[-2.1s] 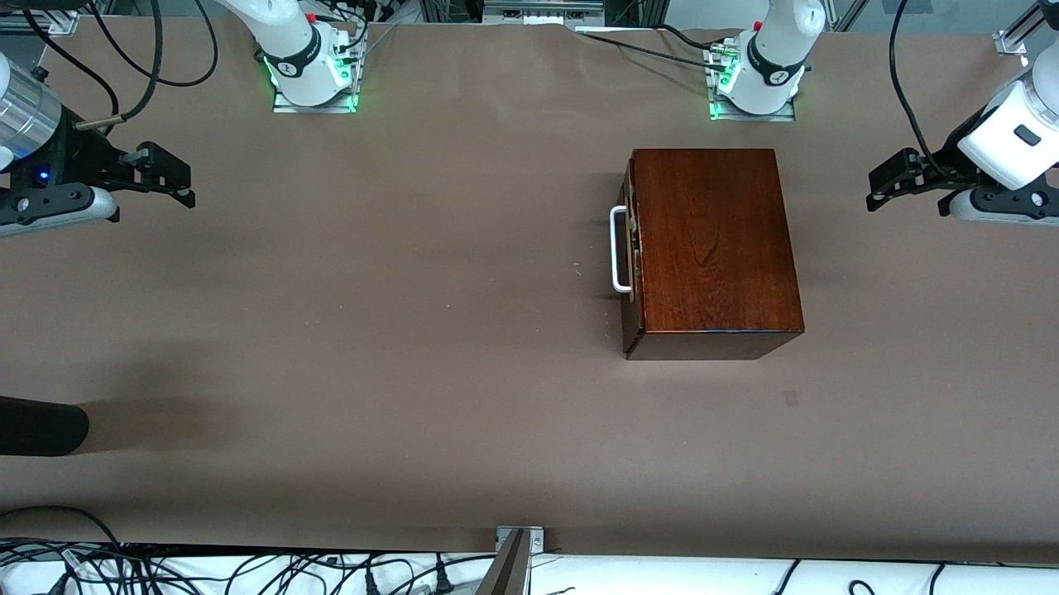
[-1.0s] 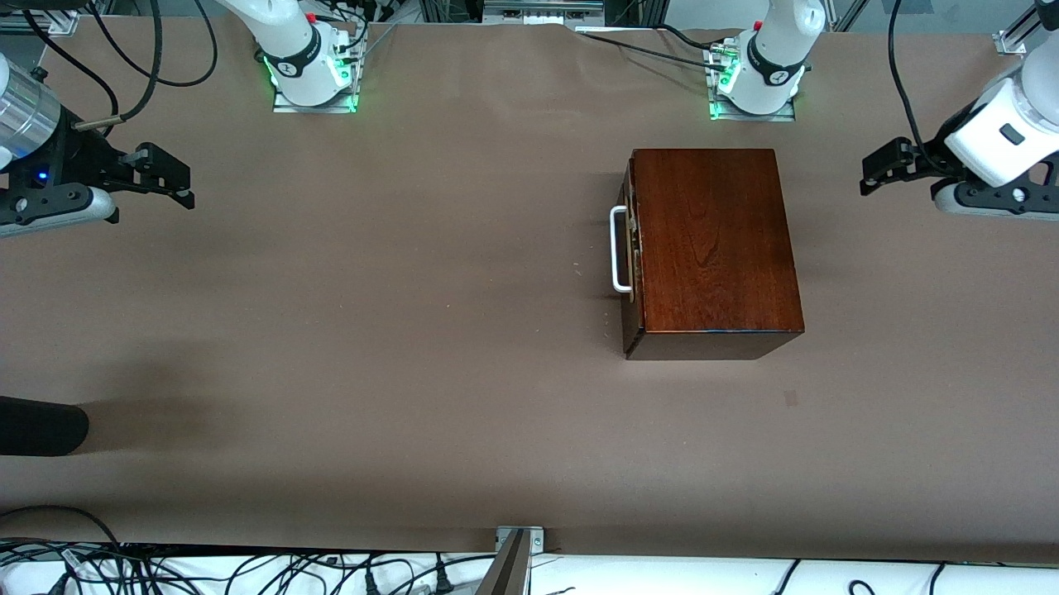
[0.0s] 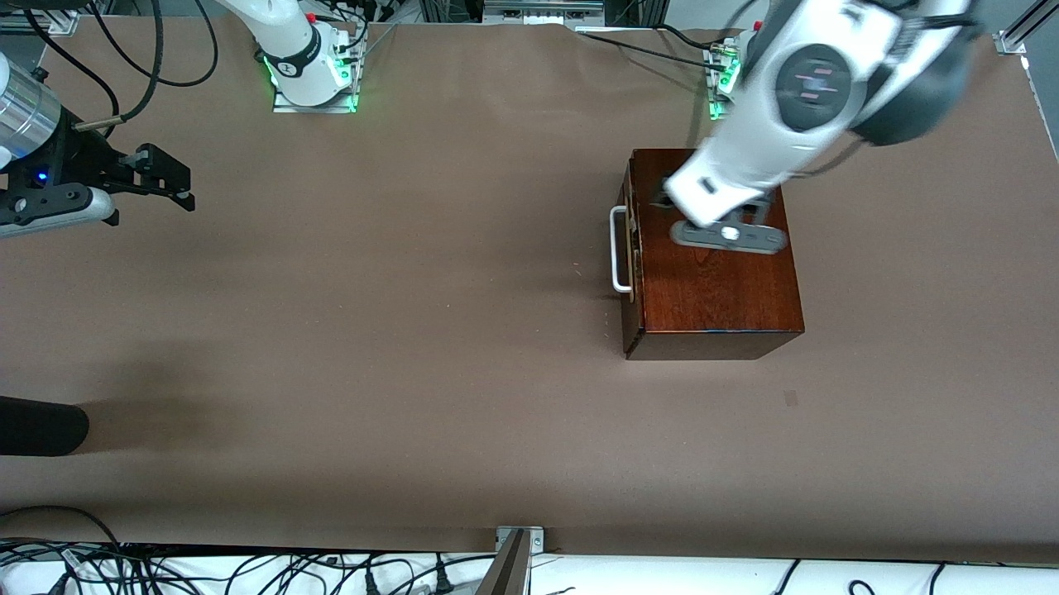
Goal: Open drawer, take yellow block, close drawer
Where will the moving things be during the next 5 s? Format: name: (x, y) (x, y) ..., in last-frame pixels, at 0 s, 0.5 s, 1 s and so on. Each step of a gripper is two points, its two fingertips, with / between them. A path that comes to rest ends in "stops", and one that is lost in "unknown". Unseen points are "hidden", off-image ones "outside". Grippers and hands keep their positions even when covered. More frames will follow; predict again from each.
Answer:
wooden drawer with white handle: (702, 251) (702, 251) (702, 251) (702, 251) (699, 251) (682, 251) (667, 251) (655, 251) stops
yellow block: hidden hidden hidden hidden hidden (635, 238) (621, 238) (609, 238) stops
robot's left gripper: (669, 204)/(727, 211) (574, 211)/(625, 206) (580, 231)/(626, 227) (581, 235)/(626, 233) (570, 241)/(614, 240) (549, 245)/(593, 246) (532, 249)/(576, 251) (523, 251)/(570, 251) (638, 220)/(697, 221) (822, 237)/(890, 246) (896, 212)/(965, 221)
robot's right gripper: (120, 219)/(189, 206) (120, 219)/(189, 206) (121, 219)/(190, 206) (130, 217)/(202, 203) (140, 213)/(213, 199) (133, 210)/(204, 196) (133, 209)/(204, 196) (133, 209)/(204, 196) (133, 204)/(203, 194) (133, 202)/(203, 193) (152, 207)/(220, 197)

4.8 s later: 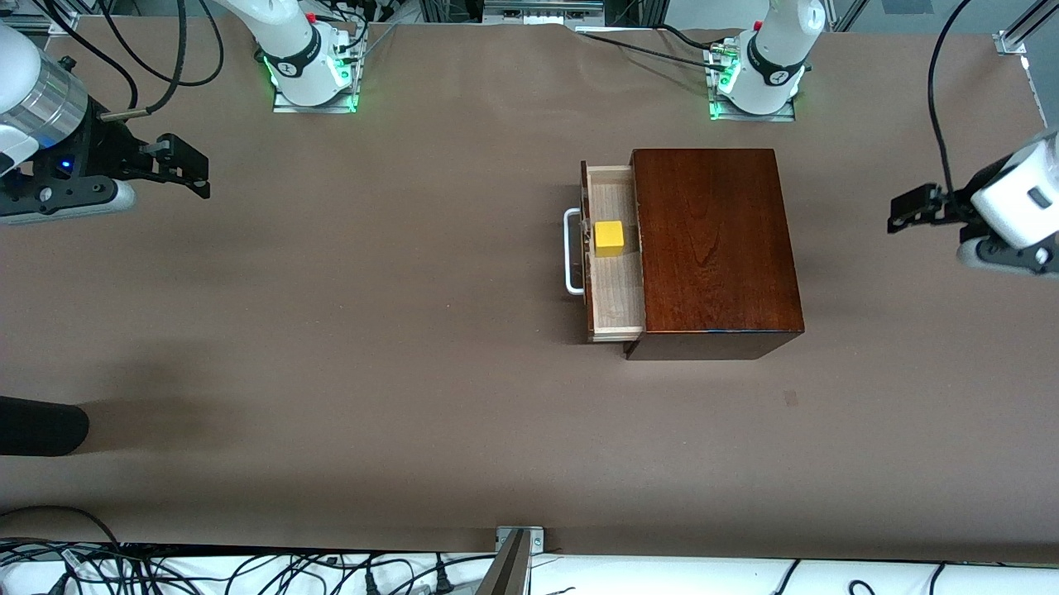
yellow block: (609, 238) (609, 238) (609, 238) (609, 238) (609, 238) (609, 238) (609, 238) (609, 238) (611, 237) (585, 242) (521, 255)
robot's left gripper: (893, 223)/(961, 233) (889, 208)/(956, 208) (883, 206)/(950, 206) (883, 204)/(950, 204) (882, 203)/(950, 203) (883, 203)/(950, 202) (882, 203)/(950, 202) (882, 203)/(949, 202) (881, 203)/(948, 202) (879, 202)/(947, 202) (869, 195)/(934, 196)
robot's right gripper: (136, 202)/(205, 193) (204, 223)/(264, 204) (409, 201)/(448, 155) (557, 220)/(574, 173) (602, 232)/(605, 188) (611, 247)/(606, 205) (607, 256)/(601, 215) (604, 259)/(599, 220) (604, 255)/(602, 232) (610, 242)/(607, 218) (532, 259)/(545, 232)

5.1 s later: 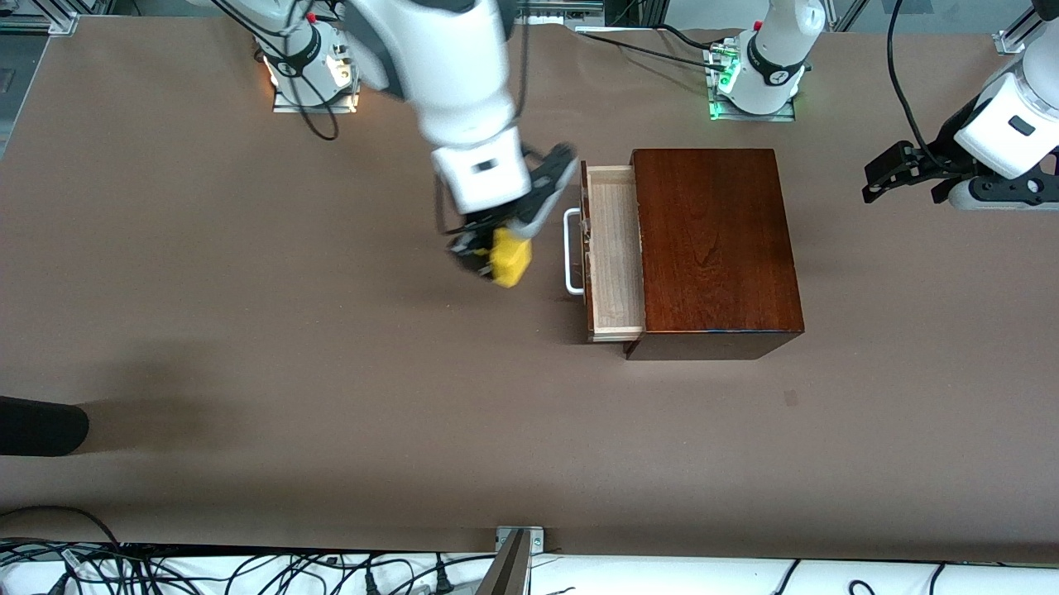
wooden drawer with white handle: (655, 251) (655, 251) (655, 251) (655, 251) (655, 251) (657, 251) (673, 251) (703, 251) stops
yellow block: (508, 258) (342, 310) (303, 297) (309, 288) (307, 281) stops
robot's left gripper: (868, 194)/(934, 195) (795, 146)/(861, 164) (637, 91)/(679, 135) (598, 131)/(611, 187) (541, 179)/(529, 224) (564, 222)/(550, 263) (593, 224)/(583, 267) (620, 220)/(613, 265) (620, 219)/(614, 264) (614, 205)/(614, 252) (628, 195)/(639, 245)
robot's right gripper: (493, 275)/(511, 248) (319, 316)/(349, 296) (287, 301)/(315, 290) (294, 287)/(320, 280) (294, 279)/(319, 275) (294, 277)/(318, 275) (280, 285)/(319, 281) (226, 279)/(277, 274) (159, 222)/(223, 213) (149, 202)/(214, 191) (151, 202)/(215, 191)

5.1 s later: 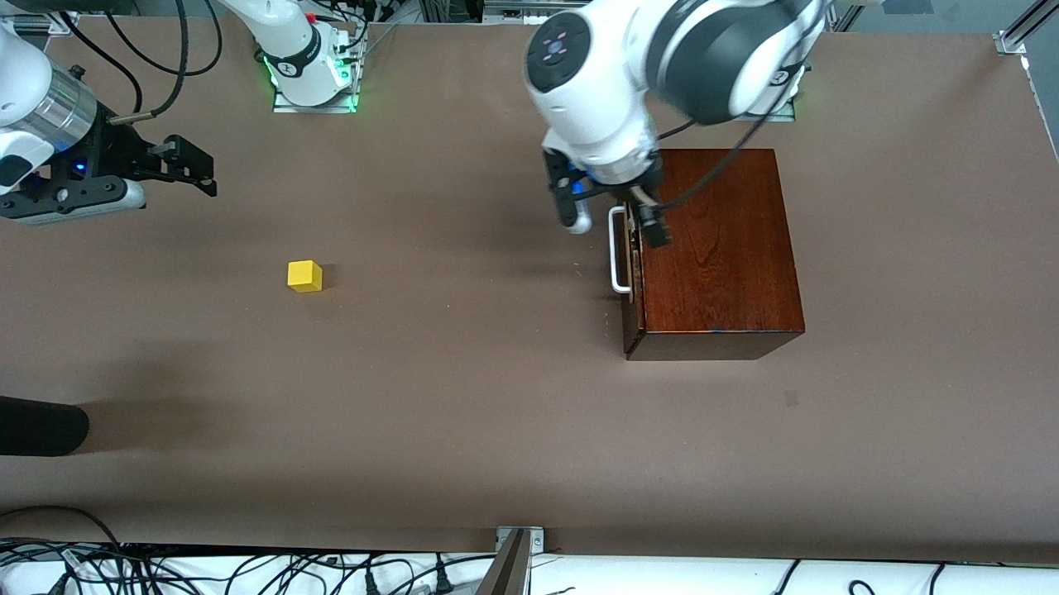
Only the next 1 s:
robot's left gripper: (650, 187)/(667, 238) (770, 193)/(830, 233) (872, 200)/(950, 219)

